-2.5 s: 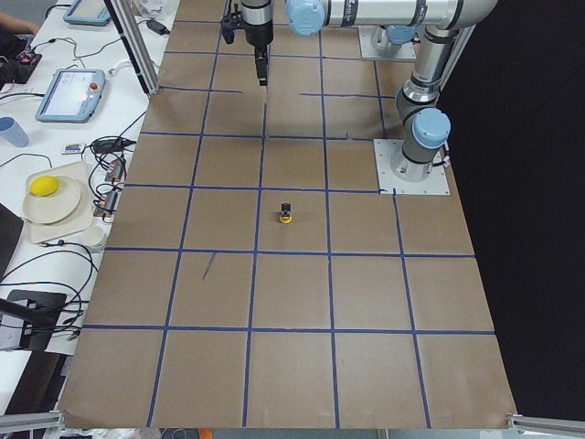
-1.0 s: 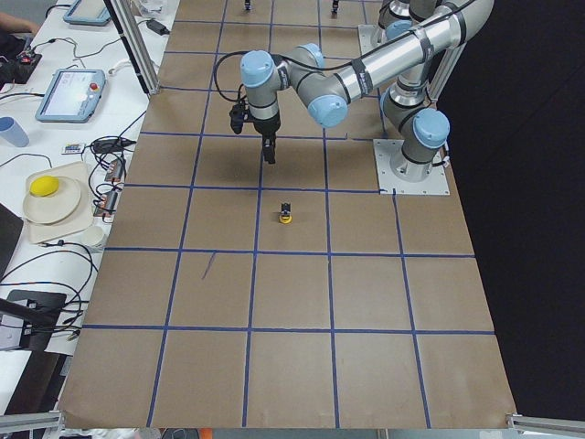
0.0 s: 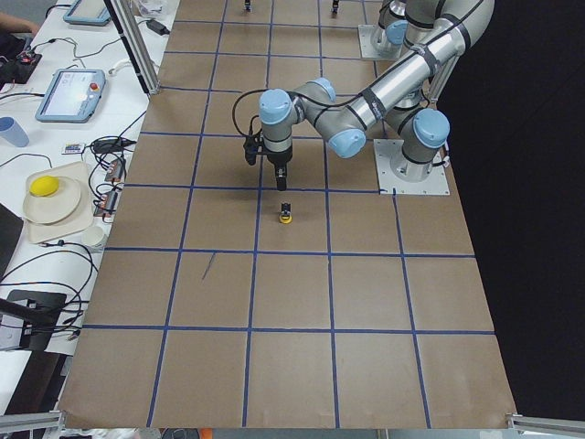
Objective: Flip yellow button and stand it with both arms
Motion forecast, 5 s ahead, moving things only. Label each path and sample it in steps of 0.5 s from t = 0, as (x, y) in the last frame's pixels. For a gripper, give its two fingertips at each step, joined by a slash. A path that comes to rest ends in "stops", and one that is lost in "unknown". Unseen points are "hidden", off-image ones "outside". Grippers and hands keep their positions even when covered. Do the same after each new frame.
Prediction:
yellow push button with black body: (285, 213) (285, 213) (285, 213) (285, 213) (285, 213) (277, 196) (264, 147) (257, 107) hidden hidden hidden
robot's left gripper: (283, 190)/(282, 168) (291, 209)/(291, 186) (294, 219)/(294, 196) (291, 220)/(293, 204) (290, 219)/(291, 207) (281, 206)/(282, 196) (266, 152)/(268, 142) (260, 87)/(261, 74) (258, 40)/(259, 27) (263, 13)/(264, 0) outside

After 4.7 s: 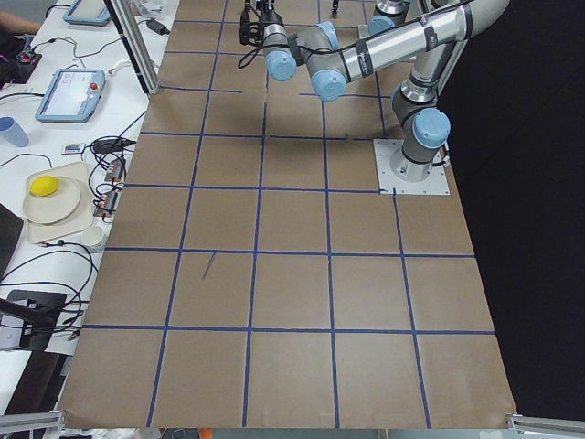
robot's left gripper: (264, 7)/outside outside outside outside outside outside outside outside (276, 10)/outside (274, 52)/(273, 23) (270, 99)/(270, 74)

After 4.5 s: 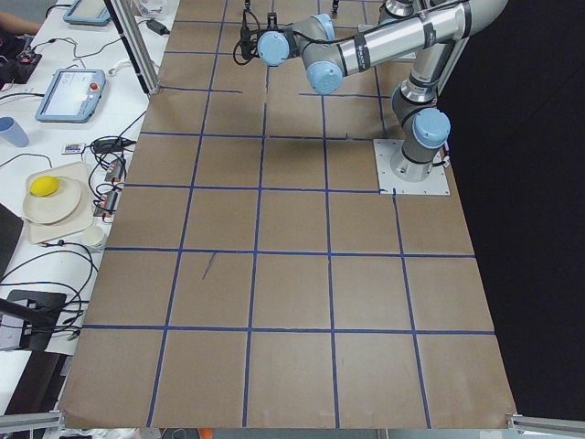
robot's left gripper: (274, 55)/(273, 27) (270, 101)/(271, 76) (268, 113)/(269, 91) (263, 108)/(265, 89) (261, 103)/(264, 84) (260, 104)/(263, 85) (260, 103)/(263, 84) (259, 102)/(261, 83) (259, 100)/(260, 81) stops

